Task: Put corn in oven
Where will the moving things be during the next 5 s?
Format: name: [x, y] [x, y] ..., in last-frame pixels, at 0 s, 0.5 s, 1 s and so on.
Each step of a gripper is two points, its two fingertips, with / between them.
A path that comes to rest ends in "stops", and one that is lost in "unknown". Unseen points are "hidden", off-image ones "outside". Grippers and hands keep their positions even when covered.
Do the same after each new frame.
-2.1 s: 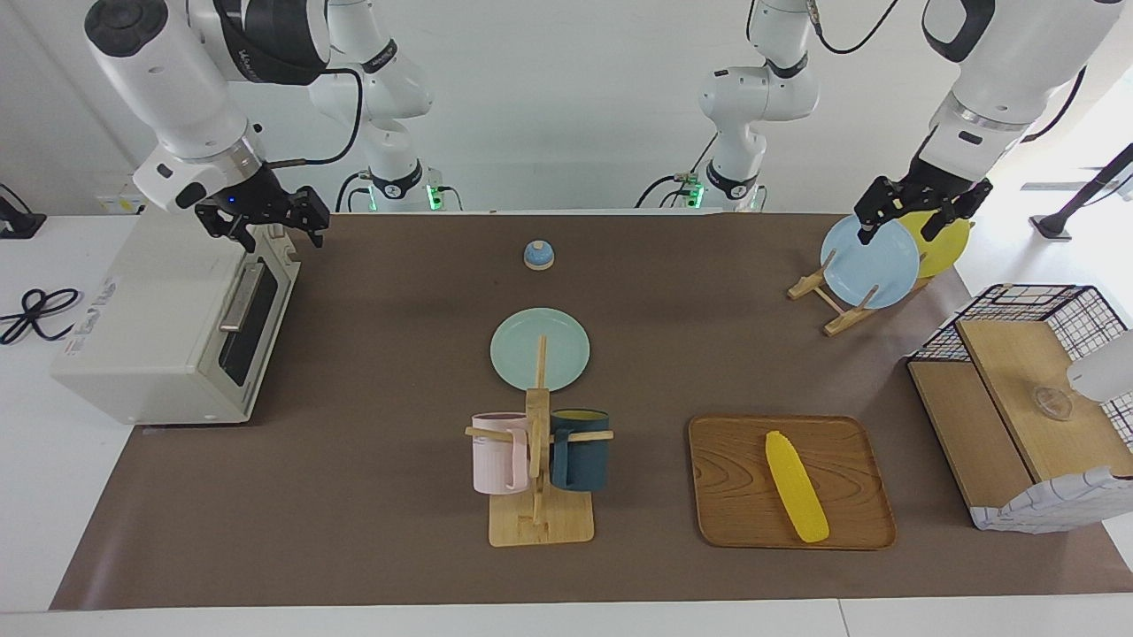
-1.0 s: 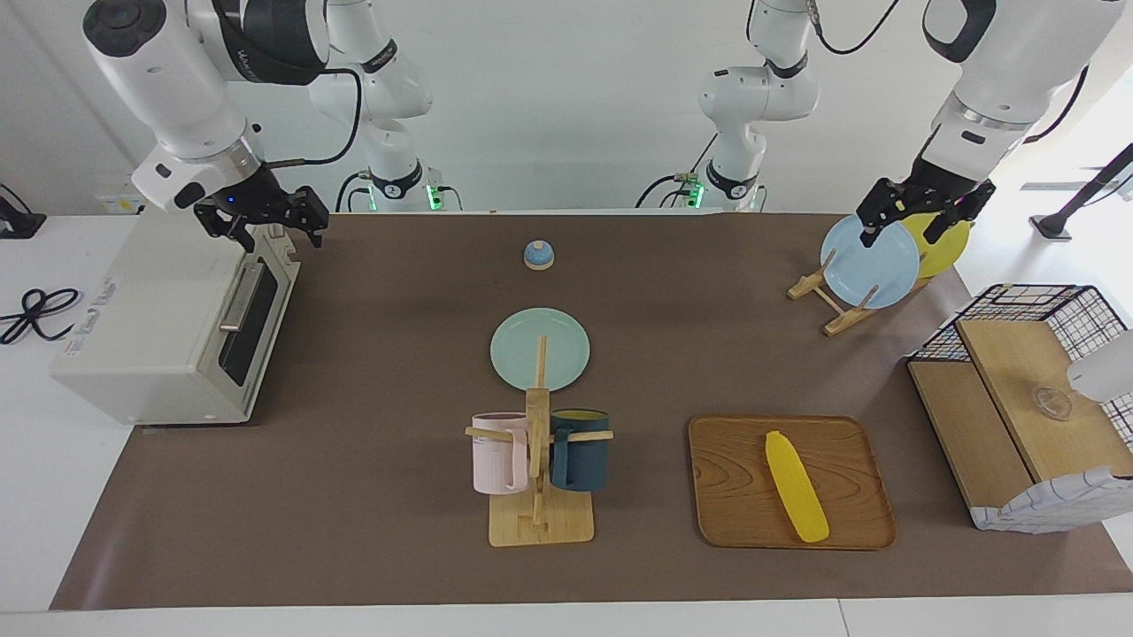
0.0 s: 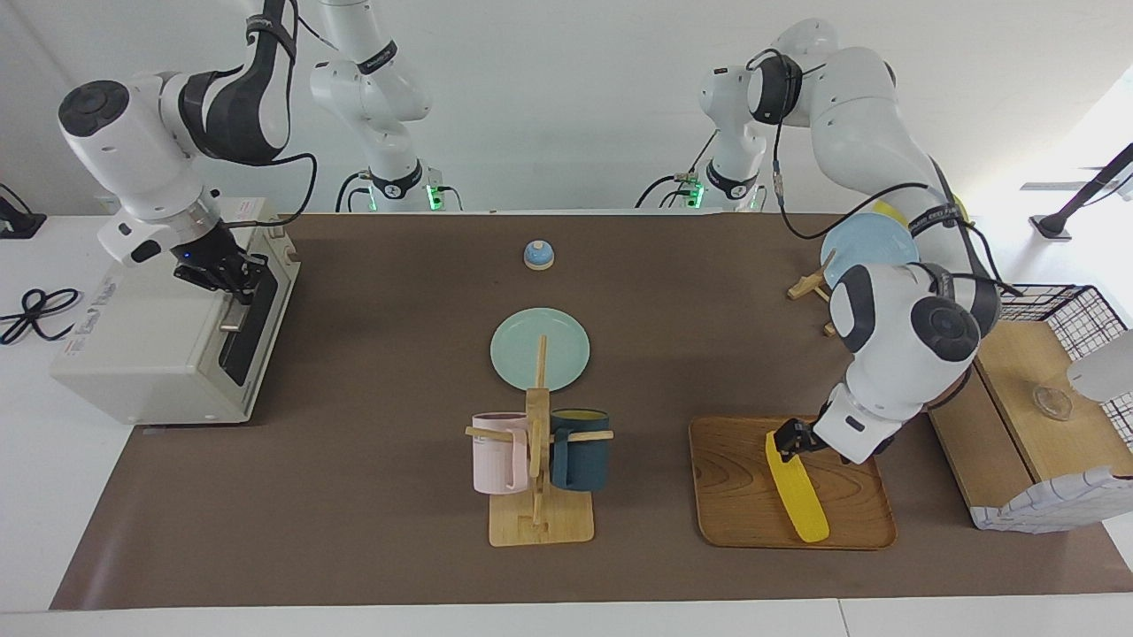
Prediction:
yellow corn cob: [797, 485] [797, 485] [796, 486] [795, 482] [773, 415] [695, 342] [592, 303] [548, 335] [541, 348] stops
oven door with glass window: [255, 324] [255, 324] [257, 324] [270, 324] [292, 329] [304, 336] [311, 342] stops
robot's left gripper: [790, 457]/[845, 457] [779, 497]/[831, 497] [777, 498]/[828, 498] [782, 501]/[813, 501] [785, 443]/[819, 442] [653, 317]/[684, 318] [560, 306]/[588, 307] [520, 346]/[548, 347] [527, 359]/[555, 360] [529, 361]/[576, 361] [665, 343]/[714, 332]
robot's right gripper: [245, 300]/[246, 300] [235, 300]/[235, 300] [239, 300]/[240, 300] [273, 307]/[274, 307] [326, 330]/[326, 330] [343, 343]/[343, 342] [356, 355]/[356, 355] [360, 360]/[360, 360] [353, 359]/[367, 357] [348, 347]/[401, 336] [428, 328]/[480, 318]

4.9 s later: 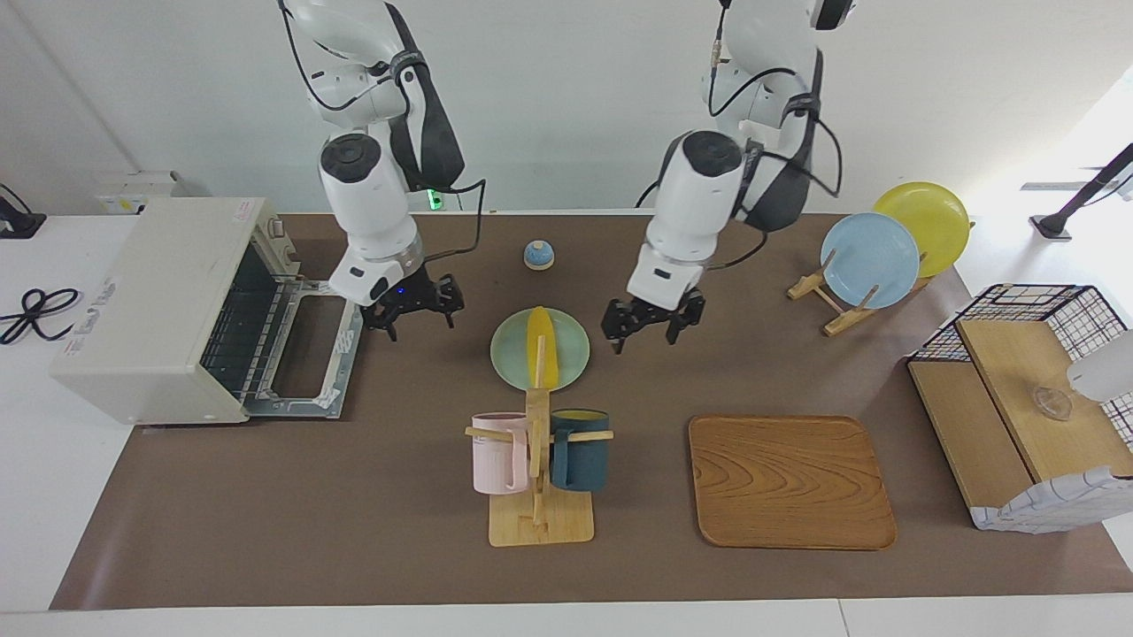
yellow corn cob: [542, 349] [542, 349] [542, 349] [541, 349] [533, 350] [504, 353] [436, 338] [337, 315] [276, 321] [249, 324] [238, 320]
light green plate: [540, 349] [540, 349] [540, 349] [539, 349] [531, 352] [507, 354] [448, 339] [348, 318] [288, 323] [262, 326] [245, 324]
robot's left gripper: [621, 352]/[670, 343] [800, 294]/[852, 286] [807, 224]/[862, 216] [834, 238]/[889, 228] [836, 268]/[890, 259] [835, 268]/[889, 259] [837, 262]/[892, 254] [838, 244]/[894, 235] stops
robot's right gripper: [397, 337]/[450, 325] [528, 322]/[579, 317] [560, 352]/[605, 348] [566, 353]/[596, 349] [577, 350]/[579, 350] [550, 346]/[551, 346] [480, 313]/[482, 313] [396, 321]/[398, 321] [320, 324]/[321, 325] [302, 322]/[303, 322] [288, 322]/[296, 324]

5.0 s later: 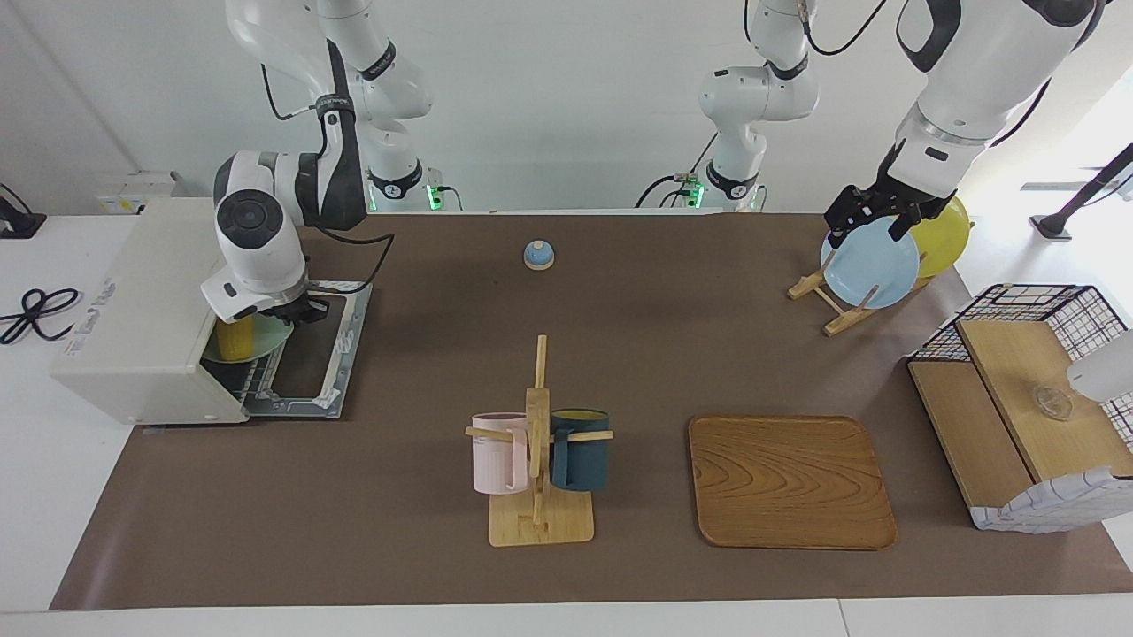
oven door with glass window: [313, 347] [313, 347] [313, 347] [313, 347] [313, 347] [313, 346] [303, 339] [271, 329] [255, 324] stops
robot's right gripper: [288, 323]/[298, 324] [301, 325]/[327, 328] [361, 319]/[374, 320] [381, 317]/[381, 317] [376, 314]/[376, 314] [370, 314]/[371, 314] [356, 305]/[357, 305] [283, 280]/[285, 280] [246, 263]/[254, 263] [269, 255]/[285, 254] [252, 244]/[296, 241]

